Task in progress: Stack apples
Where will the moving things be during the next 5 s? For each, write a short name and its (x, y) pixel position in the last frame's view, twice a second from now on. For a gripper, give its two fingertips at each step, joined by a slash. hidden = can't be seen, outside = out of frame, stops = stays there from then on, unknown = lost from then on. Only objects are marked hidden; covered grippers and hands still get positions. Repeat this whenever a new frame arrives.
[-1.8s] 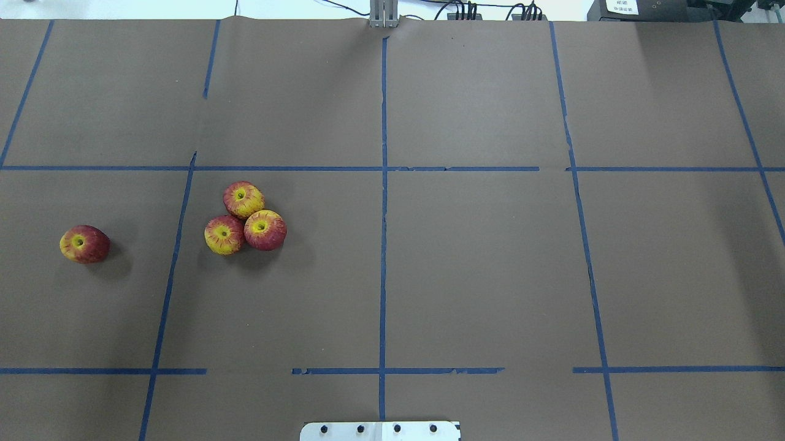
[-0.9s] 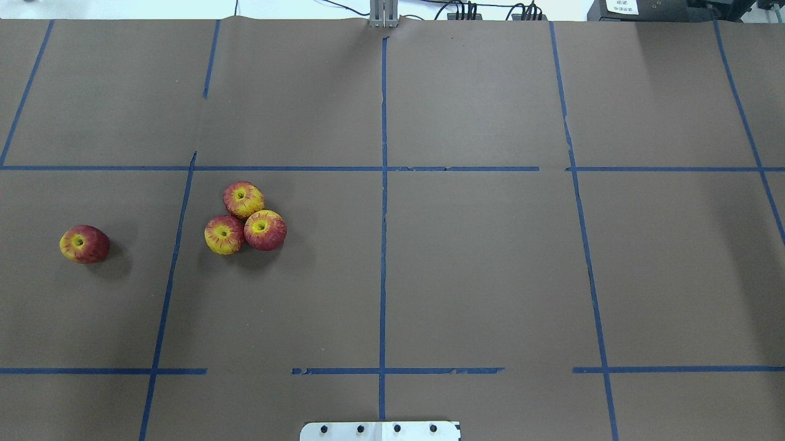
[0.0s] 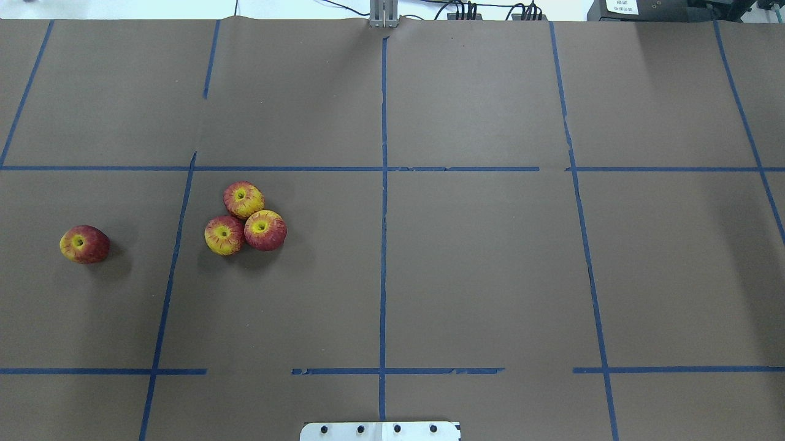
red-yellow apple: (85, 244) (85, 244) (85, 244) (85, 244) (85, 244) (85, 244) (85, 244) (96, 235) (138, 212) (193, 204) (212, 205)
robot's left gripper: outside outside/(47, 183) (42, 215)/(91, 212) (53, 231)/(101, 227) (56, 240)/(104, 237) (62, 246)/(108, 244) (71, 247)/(107, 245) (87, 235)/(122, 233) (129, 213)/(166, 209) (179, 206)/(216, 199) (207, 216)/(244, 208)

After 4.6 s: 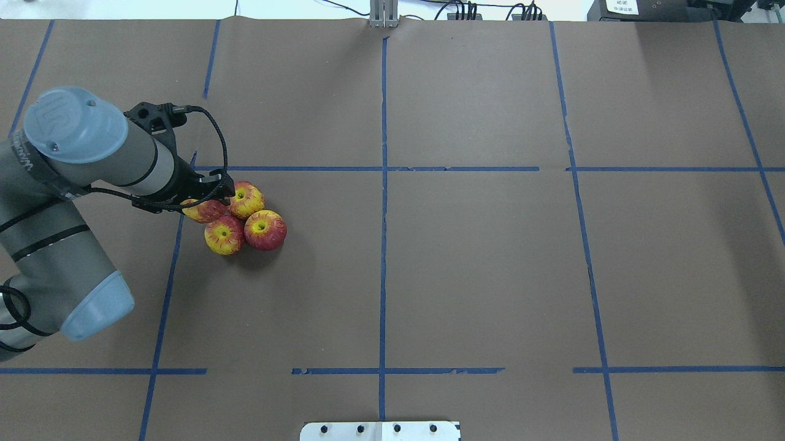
red-yellow apple: (205, 203) (213, 206) (222, 209) (228, 211) stops
robot's left gripper: (188, 208)/(225, 200) (208, 217)/(245, 209) (210, 218)/(246, 211) (214, 217)/(250, 210) (215, 217)/(250, 210) (209, 217)/(256, 208) (202, 207)/(250, 197) (170, 164)/(220, 151) (67, 143)/(121, 144) outside outside

